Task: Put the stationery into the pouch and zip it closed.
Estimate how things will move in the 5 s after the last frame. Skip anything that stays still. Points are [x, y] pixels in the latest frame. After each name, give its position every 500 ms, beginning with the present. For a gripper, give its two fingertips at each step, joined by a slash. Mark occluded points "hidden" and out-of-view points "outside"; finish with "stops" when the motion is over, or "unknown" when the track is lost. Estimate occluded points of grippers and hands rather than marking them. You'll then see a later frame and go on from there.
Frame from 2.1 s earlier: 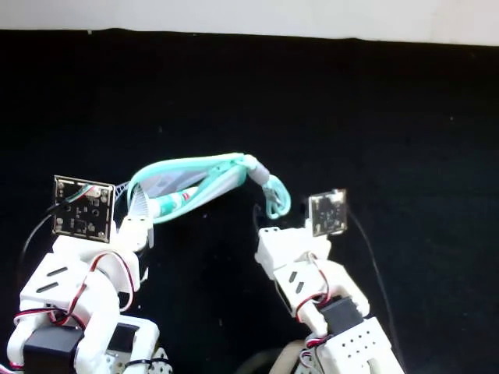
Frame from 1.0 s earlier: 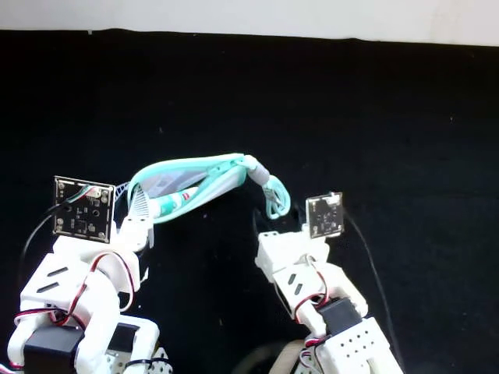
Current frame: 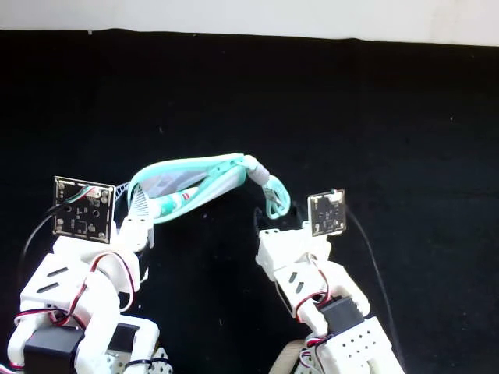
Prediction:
clear pouch with mint green zipper: [187, 187] [187, 187] [187, 187] [187, 187] [187, 187] [188, 186] [192, 178] [198, 166] [202, 167] [204, 188] [206, 209]
left gripper: [133, 182]/[138, 184] [133, 182]/[138, 184] [133, 182]/[138, 184] [133, 182]/[138, 184] [133, 182]/[138, 184] [133, 181]/[138, 183] [136, 171]/[144, 174] [141, 156]/[153, 160] [140, 153]/[153, 157] [131, 169]/[140, 171] [121, 185]/[127, 186]
right gripper: [257, 207]/[295, 202] [263, 199]/[281, 196] [267, 202]/[274, 201] [271, 223]/[278, 220] [281, 252]/[288, 248] [279, 244]/[288, 237] [266, 203]/[275, 195] [252, 158]/[261, 150] [245, 126]/[254, 119] [246, 114]/[255, 108] [248, 101]/[256, 97]

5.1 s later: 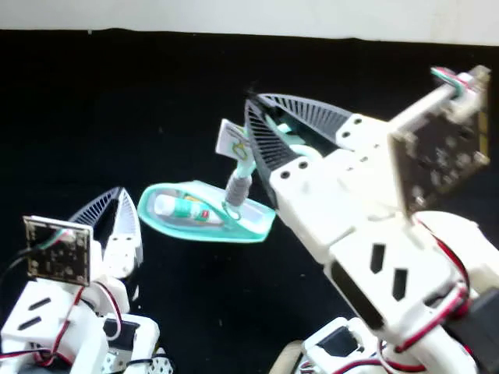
clear pouch with mint green zipper: [207, 213] [207, 197] [213, 186] [220, 176] stops
left gripper: [119, 188]/[124, 189] [135, 194]/[140, 195] [151, 174]/[156, 176] [168, 166]/[172, 169] [174, 167]/[179, 169] [180, 168]/[185, 170] stops
right gripper: [248, 99]/[256, 94] [246, 87]/[254, 83] [238, 90]/[246, 85] [218, 95]/[226, 91] [197, 89]/[205, 85] [177, 84]/[184, 80] [172, 113]/[179, 109] [190, 194]/[197, 190] [201, 246]/[208, 242] [202, 253]/[209, 249] [203, 260]/[209, 257]

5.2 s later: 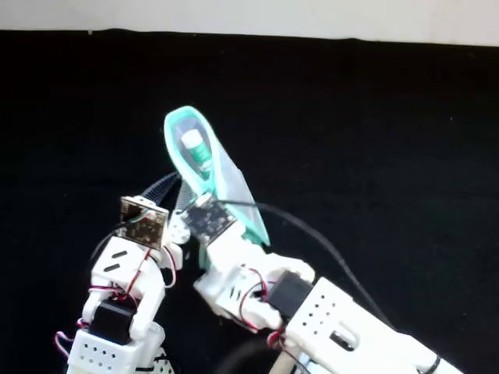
clear pouch with mint green zipper: [217, 178] [222, 163] [229, 157] [234, 156] [238, 155] [241, 154] [228, 178] [216, 199] [224, 182] [232, 164] [237, 158]
left gripper: [179, 171]/[185, 173] [171, 166]/[175, 167] [172, 174]/[177, 176] [180, 183]/[184, 184] [188, 187]/[193, 189] [196, 192]/[201, 193] [191, 185]/[196, 187] [184, 177]/[188, 179] [182, 173]/[186, 175] [180, 170]/[184, 171] [191, 173]/[196, 174]
right gripper: [203, 263]/[209, 259] [214, 242]/[219, 239] [223, 232]/[229, 228] [234, 226]/[239, 223] [243, 226]/[249, 222] [252, 225]/[258, 222] [250, 206]/[258, 201] [249, 181]/[259, 175] [263, 157]/[274, 151] [276, 133]/[290, 127] [262, 92]/[276, 88]

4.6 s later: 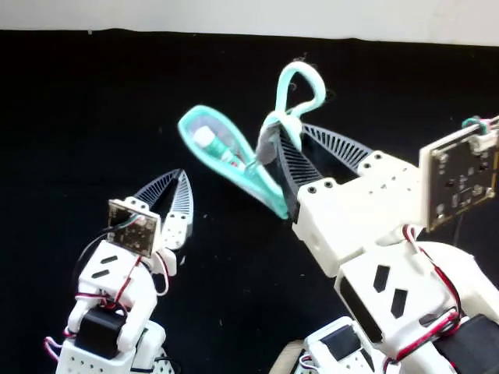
clear pouch with mint green zipper: [233, 161] [237, 158] [240, 147] [247, 170] [244, 175] [225, 176] [198, 172] [192, 176] [187, 179] [178, 185] [178, 186]
left gripper: [179, 169]/[184, 170] [196, 174]/[201, 176] [209, 175]/[213, 177] [211, 179]/[215, 181] [208, 194]/[230, 206] [184, 186]/[214, 198] [167, 180]/[197, 188] [146, 172]/[177, 178] [140, 172]/[171, 176] [119, 172]/[151, 176] [114, 193]/[148, 196]
right gripper: [279, 128]/[293, 122] [257, 83]/[271, 79] [251, 43]/[265, 41] [255, 28]/[270, 31] [237, 17]/[252, 19] [183, 3]/[198, 3] [165, 5]/[182, 7] [152, 20]/[171, 23] [158, 41]/[177, 43] [162, 50]/[180, 52] [162, 51]/[181, 53]

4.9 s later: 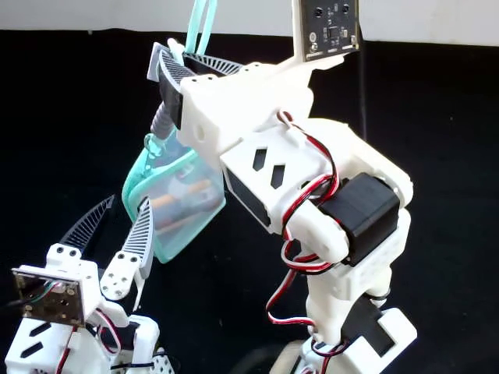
clear pouch with mint green zipper: [179, 186] [178, 185] [178, 184] [183, 184] [188, 184] [193, 184] [197, 186] [249, 183] [325, 176] [317, 176] [283, 177]
left gripper: [114, 196]/[148, 198] [116, 185]/[149, 188] [119, 177]/[150, 180] [129, 184]/[151, 186] [140, 190]/[153, 192] [149, 195]/[154, 198] [151, 198]/[156, 201] [153, 203]/[158, 205] [154, 206]/[159, 208] stops
right gripper: [162, 51]/[181, 52] [163, 53]/[182, 55] [174, 52]/[192, 54] [225, 40]/[240, 42] [277, 28]/[289, 29] [324, 18]/[333, 18] [352, 16]/[361, 16] [387, 33]/[394, 32] [396, 66]/[402, 66] [339, 85]/[345, 84] [274, 117]/[281, 116]

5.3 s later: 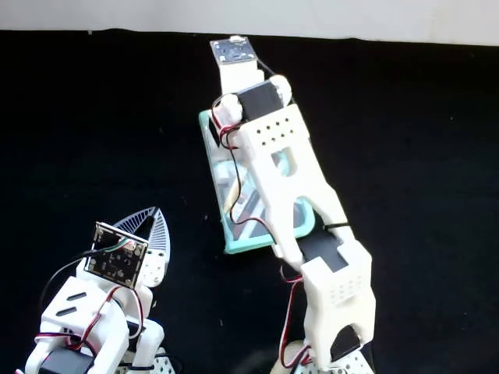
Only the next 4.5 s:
left gripper: [154, 206]/[159, 208] [152, 206]/[157, 207] [136, 210]/[141, 211] [124, 224]/[129, 226] [100, 223]/[104, 223] [85, 234]/[89, 233] [85, 249]/[90, 248] [85, 255]/[89, 254] [84, 260]/[89, 260] [84, 263]/[89, 262]
right gripper: [249, 146]/[257, 145] [241, 156]/[265, 149] [253, 175]/[274, 168] [303, 179]/[314, 175] [342, 188]/[348, 187] [342, 214]/[348, 214] [336, 234]/[342, 234] [336, 247]/[341, 247] [335, 260]/[340, 260] [334, 266]/[340, 266]

